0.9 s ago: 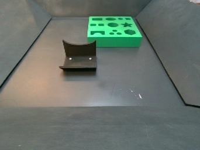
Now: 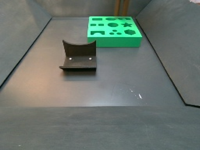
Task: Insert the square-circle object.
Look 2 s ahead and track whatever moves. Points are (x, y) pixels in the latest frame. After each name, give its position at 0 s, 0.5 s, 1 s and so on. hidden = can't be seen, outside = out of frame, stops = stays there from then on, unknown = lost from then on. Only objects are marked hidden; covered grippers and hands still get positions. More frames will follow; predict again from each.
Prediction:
brown square-circle peg: (122, 2) (124, 3) (125, 5) (126, 6) (125, 8)

